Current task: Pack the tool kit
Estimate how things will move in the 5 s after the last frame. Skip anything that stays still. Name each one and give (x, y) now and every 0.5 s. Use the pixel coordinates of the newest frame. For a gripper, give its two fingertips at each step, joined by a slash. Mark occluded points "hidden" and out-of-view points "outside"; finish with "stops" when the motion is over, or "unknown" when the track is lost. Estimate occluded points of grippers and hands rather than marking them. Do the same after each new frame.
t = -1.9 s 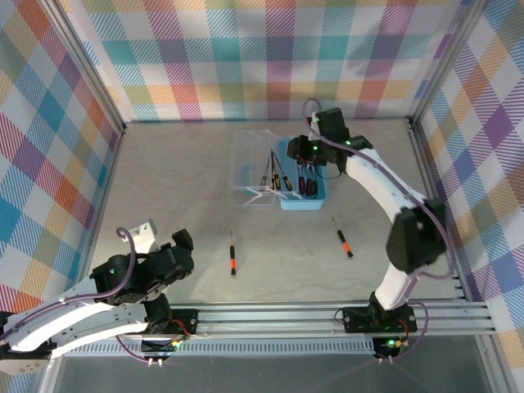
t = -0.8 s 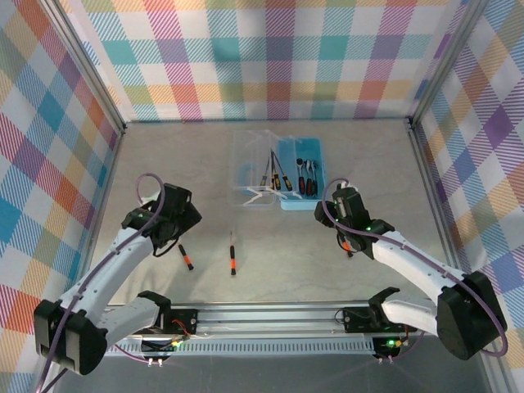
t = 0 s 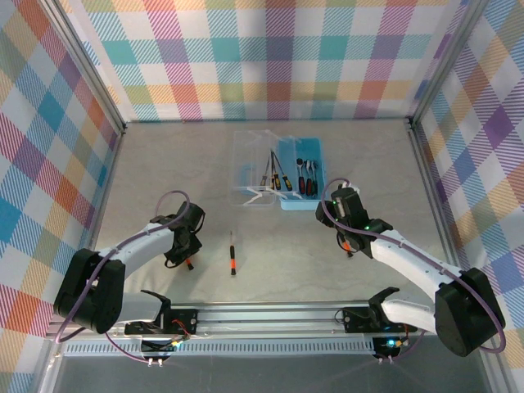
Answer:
orange and black screwdriver: (183, 253) (191, 238) (198, 223) (219, 196) (251, 165) (266, 158) (263, 165) stops
robot's left gripper: (180, 256)/(188, 251) (184, 253)/(185, 252) (193, 234)/(194, 234) (216, 193)/(217, 193) (253, 163)/(254, 163) (266, 158)/(267, 158) (261, 164)/(271, 164) (247, 161)/(262, 161) (202, 234)/(217, 231) stops
robot's right gripper: (321, 208)/(334, 211) (321, 208)/(333, 211) (321, 208)/(333, 211) (321, 208)/(334, 211) (322, 208)/(334, 211) (322, 208)/(334, 211) (322, 208)/(334, 212) (321, 209)/(334, 212) (319, 212)/(332, 215) (333, 221)/(349, 224) (336, 232)/(348, 235)

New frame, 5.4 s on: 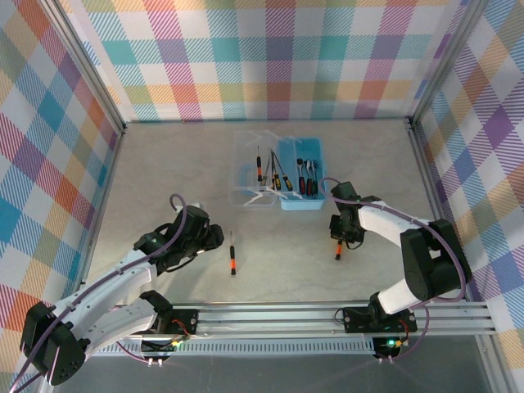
orange and black screwdriver: (340, 240) (338, 240) (337, 237) (323, 205) (274, 169) (265, 163) stops
orange and black screwdriver: (232, 255) (232, 255) (232, 255) (232, 255) (232, 255) (232, 255) (232, 255) (232, 255) (232, 255) (232, 255) (235, 242)
robot's left gripper: (204, 237)/(218, 234) (200, 237)/(215, 233) (193, 237)/(210, 233) (191, 238)/(208, 232) (187, 247)/(202, 239) (185, 250)/(200, 241) (185, 251)/(201, 242) (201, 256)/(216, 251) (221, 249)/(236, 247) (227, 251)/(236, 251) (230, 248)/(233, 248)
robot's right gripper: (338, 236)/(344, 237) (336, 236)/(340, 237) (336, 232)/(338, 233) (323, 198)/(325, 199) (268, 157)/(270, 157) (263, 156)/(266, 156) (262, 156)/(268, 156) (284, 167)/(292, 167) (314, 221)/(325, 221) (324, 217)/(337, 219) (325, 215)/(339, 217)

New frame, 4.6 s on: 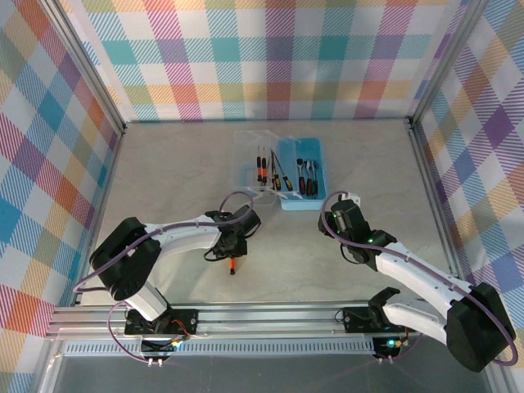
orange and black screwdriver: (232, 255) (235, 239) (238, 223) (248, 196) (261, 165) (266, 163) stops
robot's left gripper: (229, 251)/(235, 251) (230, 246)/(233, 246) (230, 235)/(233, 235) (250, 187)/(253, 187) (258, 155)/(260, 155) (267, 158)/(268, 158) (269, 159)/(270, 159) (262, 160)/(275, 159) (217, 168)/(236, 165) (181, 217)/(207, 208) (208, 208)/(220, 202)
robot's right gripper: (324, 217)/(338, 219) (321, 216)/(335, 218) (292, 218)/(304, 217) (305, 215)/(319, 216) (308, 214)/(322, 216) (309, 215)/(323, 217) (309, 216)/(323, 218) (309, 217)/(323, 219) (315, 215)/(330, 217) (302, 187)/(325, 187) (331, 180)/(344, 184)

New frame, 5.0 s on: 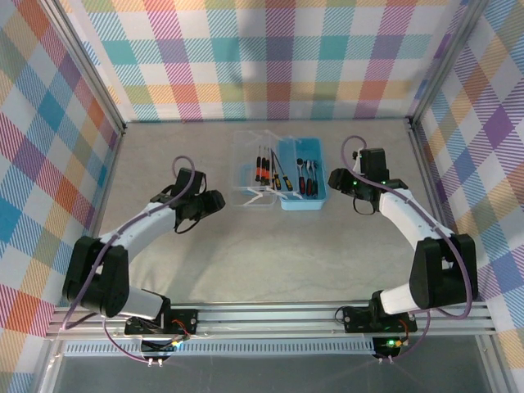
orange and black screwdriver: (259, 165) (259, 165) (250, 170) (240, 176) (235, 184) (240, 189) hidden hidden hidden hidden hidden
orange and black screwdriver: (264, 165) (264, 165) (255, 171) (244, 177) (240, 186) (245, 191) hidden hidden hidden hidden hidden
orange and black screwdriver: (268, 166) (268, 166) (260, 172) (249, 179) (245, 189) (250, 193) hidden hidden hidden hidden hidden
blue toolbox with clear lid: (279, 171) (279, 171) (268, 177) (254, 184) (245, 192) (243, 194) (249, 195) (256, 196) (260, 198) (261, 202) (261, 203)
robot's left gripper: (207, 208)/(219, 202) (221, 195)/(228, 192) (229, 199)/(231, 198) (209, 205)/(209, 205) (187, 212)/(188, 212) (190, 208)/(191, 209) (216, 198)/(217, 198) (262, 208)/(269, 210) (265, 201)/(284, 207) (236, 180)/(261, 186) (240, 188)/(264, 194)
robot's right gripper: (331, 180)/(343, 184) (334, 180)/(342, 184) (332, 182)/(340, 187) (331, 198)/(338, 203) (294, 214)/(302, 217) (285, 220)/(293, 223) (285, 220)/(293, 223) (287, 216)/(296, 219) (299, 210)/(309, 214) (299, 209)/(314, 214) (300, 208)/(315, 214)

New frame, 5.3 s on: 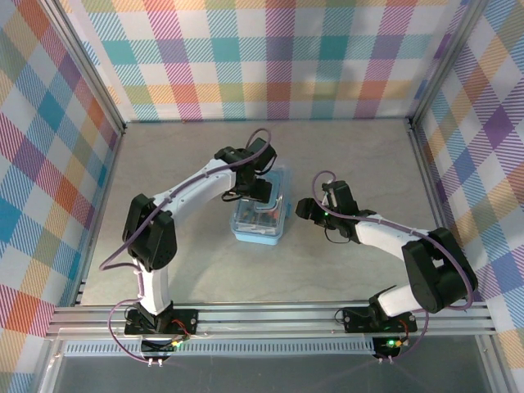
blue toolbox with clear lid: (261, 203) (256, 197) (252, 195) (252, 195) (252, 195) (252, 194) (253, 194) (255, 196) stops
robot's left gripper: (238, 192)/(260, 197) (231, 192)/(250, 193) (227, 192)/(245, 192) (227, 192)/(245, 192) (226, 192)/(245, 191) (226, 191)/(244, 191) (229, 191)/(247, 191) (234, 193)/(252, 194) (238, 193)/(256, 195) stops
robot's right gripper: (299, 208)/(315, 214) (288, 203)/(300, 210) (281, 196)/(290, 206) (278, 191)/(285, 201) (277, 190)/(284, 201) (280, 187)/(286, 198) (275, 184)/(282, 193) (276, 186)/(283, 196) stops

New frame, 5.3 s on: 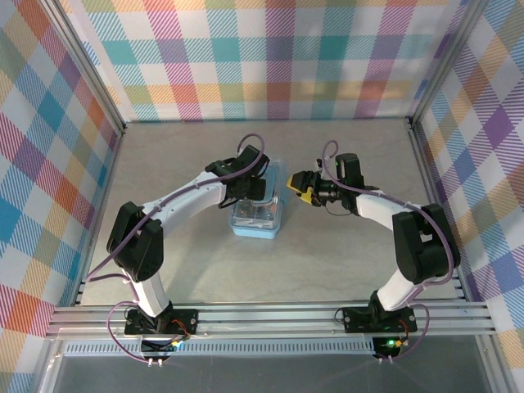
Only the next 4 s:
robot's left gripper: (238, 191)/(256, 194) (238, 191)/(257, 194) (239, 192)/(258, 194) (239, 189)/(258, 192) (243, 194)/(269, 193) (231, 173)/(263, 174) (176, 204)/(209, 204) (162, 205)/(192, 204) (163, 198)/(192, 195)
robot's right gripper: (287, 184)/(296, 193) (294, 201)/(298, 205) (283, 205)/(287, 209) (282, 204)/(287, 209) (304, 188)/(317, 195) (315, 169)/(338, 178) (323, 188)/(351, 186) (328, 207)/(355, 197) (337, 198)/(364, 193)

